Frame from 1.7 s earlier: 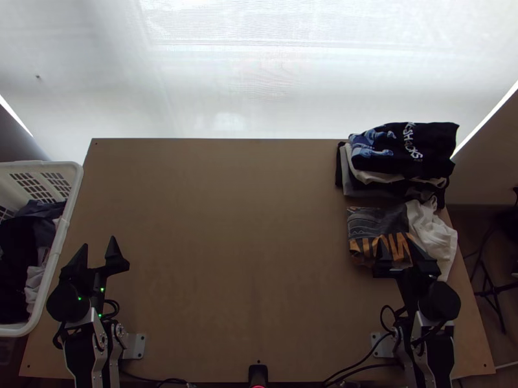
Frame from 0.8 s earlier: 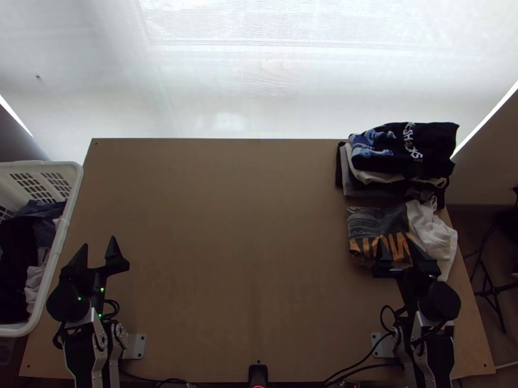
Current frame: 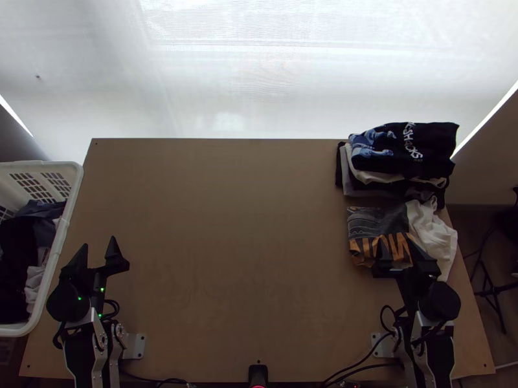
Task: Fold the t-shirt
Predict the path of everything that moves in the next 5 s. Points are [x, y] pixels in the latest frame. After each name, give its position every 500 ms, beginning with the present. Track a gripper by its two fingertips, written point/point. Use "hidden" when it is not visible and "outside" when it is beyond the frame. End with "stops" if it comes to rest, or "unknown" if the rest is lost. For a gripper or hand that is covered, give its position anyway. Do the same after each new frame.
black t-shirt: [14, 263] [14, 263] [14, 263] [14, 263] [14, 263] [14, 263] [14, 263] [14, 263] [12, 253] [27, 201] [100, 177]
robot's left gripper: [92, 246]/[120, 239] [92, 246]/[120, 239] [98, 237]/[128, 235] [42, 195]/[77, 186] outside outside outside outside outside outside [102, 101]/[102, 101]
robot's right gripper: [377, 238]/[407, 239] [374, 239]/[404, 238] [376, 234]/[408, 232] [402, 193]/[438, 194] [423, 161]/[463, 165] [419, 181]/[461, 178] [420, 184]/[463, 180] [421, 186]/[464, 182] [422, 188]/[465, 186] [419, 197]/[460, 194] [426, 201]/[468, 198]

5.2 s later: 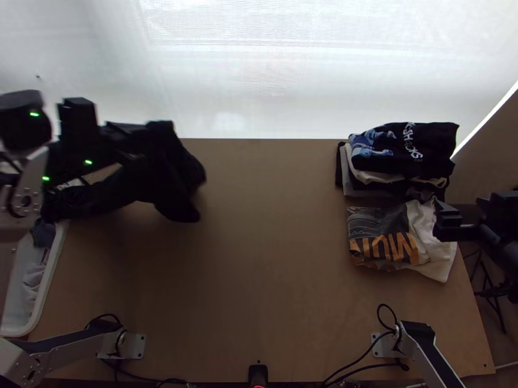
black t-shirt: [142, 180] [185, 213] [203, 227] [219, 238] stops
robot's left gripper: [165, 130]/[165, 130] [262, 198]/[262, 198] [303, 246]/[303, 246] [320, 258]/[326, 268] [283, 197]/[301, 220] [186, 174]/[209, 190] [146, 186]/[172, 198] [127, 189]/[155, 196] [120, 191]/[149, 197] [117, 191]/[146, 196] [116, 190]/[145, 195]
robot's right gripper: [431, 201]/[476, 198] [405, 229]/[445, 216] [399, 242]/[437, 225] [407, 247]/[447, 228] [399, 246]/[436, 232] [351, 303]/[372, 280] [336, 317]/[336, 281] [316, 311]/[309, 288] [297, 311]/[287, 287] [298, 294]/[293, 281] [296, 281]/[293, 273]

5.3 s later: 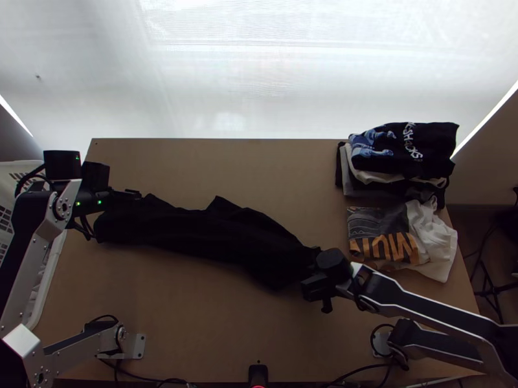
black t-shirt: [220, 239] [223, 237] [245, 213] [266, 192] [277, 184] [267, 191] [265, 196] [266, 196] [267, 196] [267, 190] [267, 184]
robot's left gripper: [113, 193]/[142, 198] [101, 211]/[128, 213] [101, 218]/[128, 218] [106, 224]/[133, 225] [126, 232]/[151, 235] [153, 252]/[175, 263] [175, 244]/[194, 255] [194, 250]/[207, 262] [199, 248]/[200, 248] [151, 182]/[151, 182] [88, 175]/[88, 175]
robot's right gripper: [297, 275]/[297, 275] [305, 257]/[305, 256] [304, 186]/[304, 186] [304, 115]/[304, 114] [280, 101]/[280, 100] [276, 108]/[276, 108] [277, 113]/[278, 113] [279, 112]/[279, 111] [285, 111]/[285, 110] [342, 108]/[342, 108] [406, 118]/[406, 118]

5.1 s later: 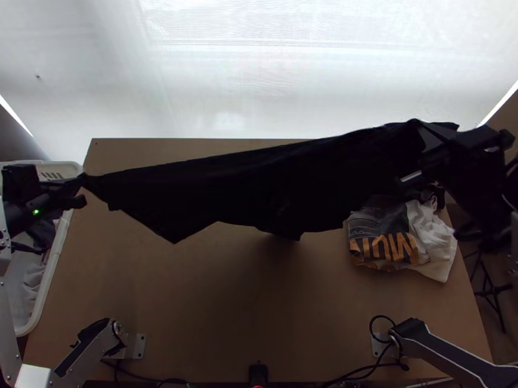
black t-shirt: [267, 183] [308, 220] [283, 244] [263, 230] [258, 223] [257, 222] [257, 222] [257, 222] [258, 222] [259, 221] [260, 211]
robot's left gripper: [83, 183]/[83, 183] [118, 231]/[118, 231] [140, 251]/[140, 251] [139, 217]/[139, 217] [134, 202]/[147, 203] [141, 213]/[156, 230] [171, 265]/[180, 280] [186, 275]/[196, 285] [183, 261]/[195, 274] [187, 256]/[192, 260] [177, 223]/[177, 223]
robot's right gripper: [414, 122]/[414, 122] [432, 148]/[432, 148] [376, 165]/[377, 165] [346, 151]/[346, 151] [341, 151]/[342, 151] [339, 157]/[339, 157] [338, 158]/[338, 158] [341, 156]/[341, 156] [342, 155]/[343, 155] [341, 157]/[341, 157] [346, 154]/[346, 154]

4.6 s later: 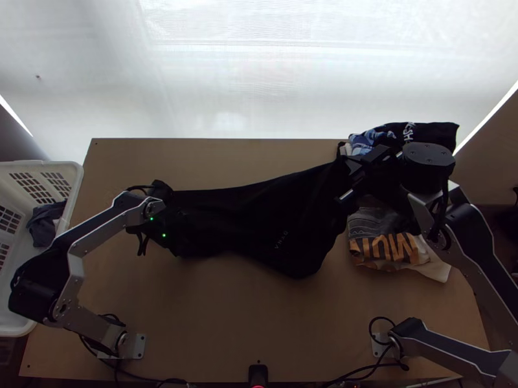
black t-shirt: [259, 221] [260, 209] [261, 191] [274, 137] [280, 169] [283, 224] [287, 278] [276, 269] [261, 245] [249, 223] [245, 222]
robot's left gripper: [189, 256]/[191, 257] [166, 208]/[166, 208] [95, 157]/[95, 157] [99, 109]/[99, 109] [123, 104]/[123, 104] [112, 181]/[112, 181] [123, 229]/[123, 229] [150, 215]/[150, 215] [149, 195]/[149, 195] [143, 176]/[143, 176] [127, 180]/[147, 176]
robot's right gripper: [340, 157]/[341, 157] [350, 152]/[350, 152] [398, 123]/[399, 123] [440, 46]/[440, 46] [412, 24]/[412, 24] [461, 140]/[461, 140] [445, 181]/[445, 181] [345, 162]/[346, 162] [309, 136]/[309, 136] [301, 118]/[301, 118] [308, 134]/[336, 123]

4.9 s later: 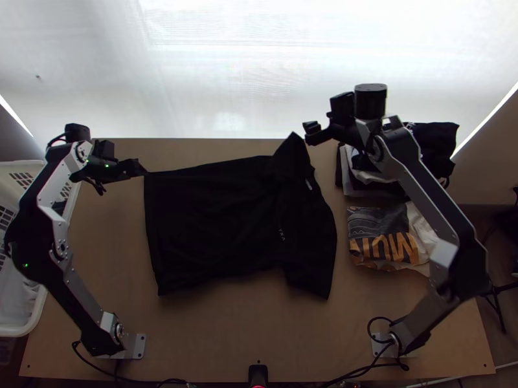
robot's left gripper: [129, 179]/[148, 174] [129, 201]/[151, 204] [130, 215]/[153, 222] [129, 217]/[153, 224] [127, 217]/[151, 224] [126, 222]/[150, 230] [125, 253]/[147, 261] [142, 285]/[160, 302] [146, 278]/[162, 296] [138, 265]/[156, 277] [134, 266]/[151, 278]
robot's right gripper: [302, 125]/[328, 114] [332, 211]/[358, 201] [331, 246]/[346, 240] [323, 244]/[337, 238] [320, 239]/[333, 233] [324, 235]/[330, 233] [324, 234]/[325, 234] [323, 233]/[324, 233] [324, 234]/[324, 234] stops

